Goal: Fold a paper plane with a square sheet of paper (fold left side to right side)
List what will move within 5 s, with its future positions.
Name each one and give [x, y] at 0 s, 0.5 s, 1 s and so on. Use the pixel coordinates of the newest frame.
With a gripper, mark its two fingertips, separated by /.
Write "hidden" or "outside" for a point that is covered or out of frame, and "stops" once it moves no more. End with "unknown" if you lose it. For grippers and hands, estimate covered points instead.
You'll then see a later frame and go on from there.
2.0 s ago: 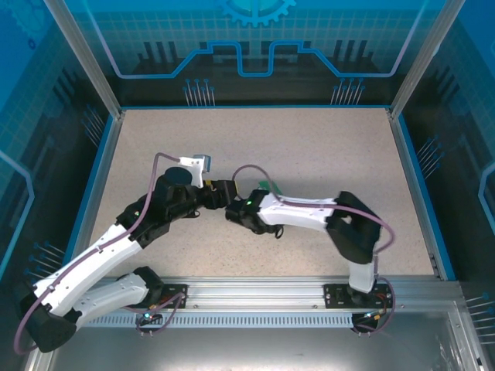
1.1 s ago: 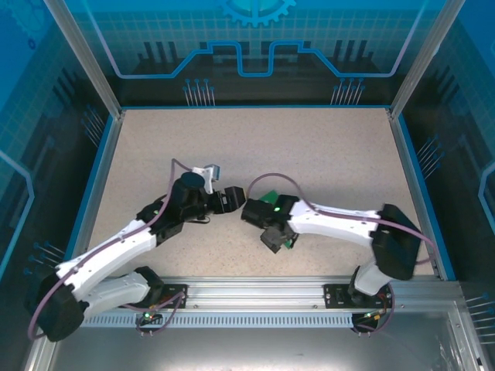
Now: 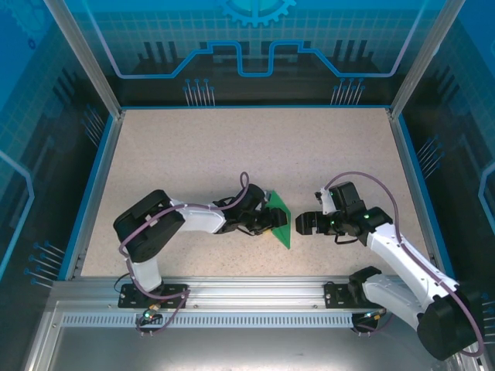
robot's left gripper: [274, 228]/[286, 223] [281, 225]/[283, 224] [272, 223]/[272, 223] [271, 232]/[271, 232] [270, 236]/[270, 236] [266, 236]/[271, 237] [248, 220]/[261, 228] [280, 231]/[296, 245] [271, 229]/[286, 240] [272, 231]/[280, 237] [276, 234]/[277, 235]
robot's right gripper: [298, 225]/[320, 224] [293, 226]/[313, 227] [290, 212]/[301, 215] [284, 200]/[289, 202] [276, 199]/[280, 200] [278, 201]/[278, 201] [284, 197]/[284, 197] [283, 196]/[283, 196] [284, 197]/[284, 197] stops

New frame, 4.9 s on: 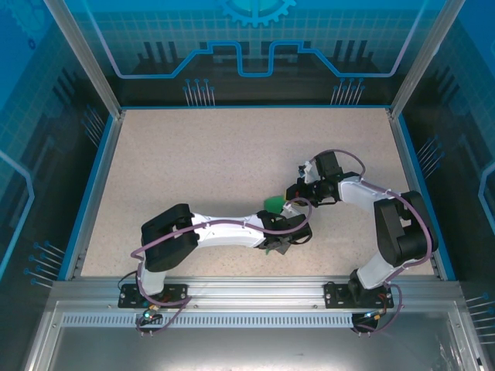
green folded paper: [275, 219] [276, 221] [280, 219] [286, 216] [286, 216] [285, 216] stops
robot's left gripper: [275, 234]/[277, 235] [275, 236]/[276, 236] [279, 232]/[279, 232] [286, 228]/[286, 228] stops
robot's right gripper: [285, 199]/[285, 199] [298, 180]/[313, 186] [301, 210]/[315, 215] [294, 213]/[306, 216] [291, 213]/[301, 218] [288, 214]/[298, 219] [285, 212]/[294, 217] stops

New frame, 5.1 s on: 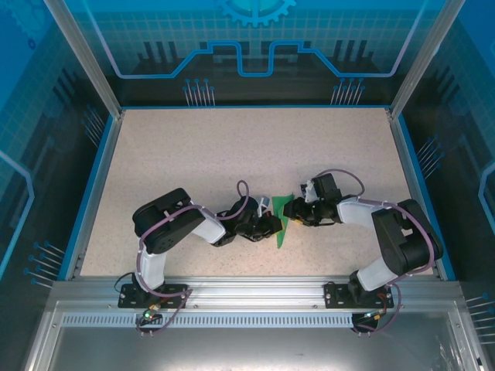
robot's left gripper: [283, 228]/[283, 228] [281, 228]/[285, 225] [270, 222]/[276, 219] [278, 219]/[282, 217] [277, 216]/[277, 216] stops
robot's right gripper: [283, 214]/[291, 218] [283, 214]/[291, 218] [283, 214]/[291, 218] [283, 214]/[291, 218] [284, 211]/[293, 216] [281, 193]/[296, 202] [276, 192]/[292, 202] [274, 193]/[290, 202] [273, 193]/[290, 201] [273, 194]/[290, 201] [277, 188]/[295, 195]

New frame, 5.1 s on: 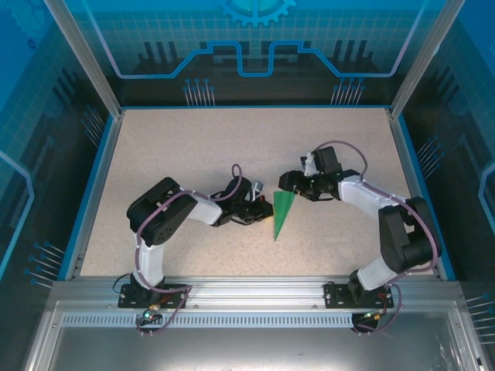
robot's left gripper: [274, 214]/[274, 214] [274, 214]/[274, 214] [274, 214]/[274, 214] [274, 214]/[274, 214] [275, 214]/[275, 214] [272, 207]/[275, 206] [285, 223]/[287, 222] [282, 226]/[285, 225] [281, 228]/[283, 227] stops
robot's right gripper: [280, 186]/[294, 192] [279, 203]/[281, 204] [282, 202]/[284, 202] [284, 204]/[286, 205] [286, 206]/[287, 207] [286, 206]/[287, 207] [286, 206]/[287, 207] [286, 206]/[287, 207] [286, 206]/[288, 207] [287, 207]/[289, 207] [280, 209]/[281, 209]

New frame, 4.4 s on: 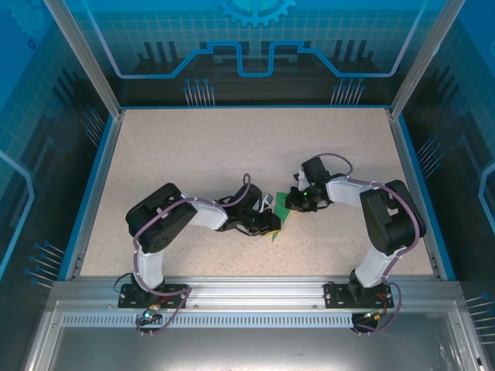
robot's right gripper: [287, 207]/[288, 207] [282, 208]/[283, 208] [279, 213]/[281, 214] [286, 209]/[287, 210] [292, 201]/[293, 202] [297, 194]/[298, 195] [302, 185]/[303, 186] [279, 205]/[280, 206] [282, 210]/[283, 210] stops

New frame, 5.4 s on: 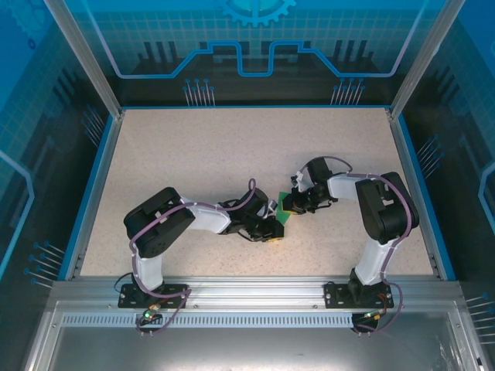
green folded paper: [284, 210] [284, 210] [284, 211] [284, 211] [285, 211] [285, 212] [285, 209] [283, 214] [281, 220] [280, 225] [281, 224]
robot's left gripper: [280, 238]/[283, 237] [275, 240]/[277, 239] [283, 226]/[286, 224] [277, 234]/[280, 233] [269, 246]/[273, 245] [251, 221]/[266, 219] [247, 216]/[264, 215] [246, 216]/[263, 215] [234, 207]/[254, 206] [228, 206]/[249, 205] [227, 206]/[249, 205]
robot's right gripper: [282, 210]/[284, 211] [282, 210]/[284, 211] [282, 210]/[284, 211] [282, 211]/[284, 211] [282, 205]/[286, 206] [285, 199]/[298, 201] [287, 213]/[304, 215] [283, 215]/[296, 218] [277, 213]/[277, 213] [288, 230]/[292, 230] [291, 224]/[302, 224]

